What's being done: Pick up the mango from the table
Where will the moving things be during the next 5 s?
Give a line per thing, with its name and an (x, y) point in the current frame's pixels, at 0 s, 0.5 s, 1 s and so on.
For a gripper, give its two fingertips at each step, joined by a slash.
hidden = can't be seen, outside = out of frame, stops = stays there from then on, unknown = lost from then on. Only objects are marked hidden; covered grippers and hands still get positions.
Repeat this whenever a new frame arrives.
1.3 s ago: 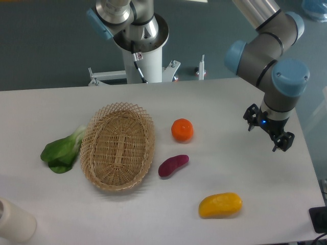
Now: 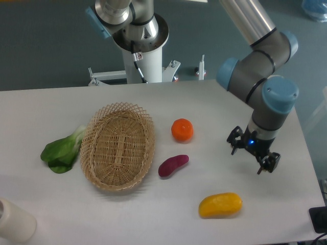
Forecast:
yellow mango: (220, 205) (220, 205) (220, 205) (220, 205) (220, 205) (220, 205) (220, 204) (221, 202) (225, 197) (235, 187) (244, 178)
gripper: (261, 169)/(237, 151) (250, 189)/(225, 172) (238, 204)/(215, 184) (234, 212)/(212, 192) (229, 214)/(208, 194) (228, 212)/(208, 192) (226, 210)/(211, 195) (226, 209)/(212, 194) (232, 202)/(217, 188) (249, 186)/(233, 173) (254, 177)/(237, 166)

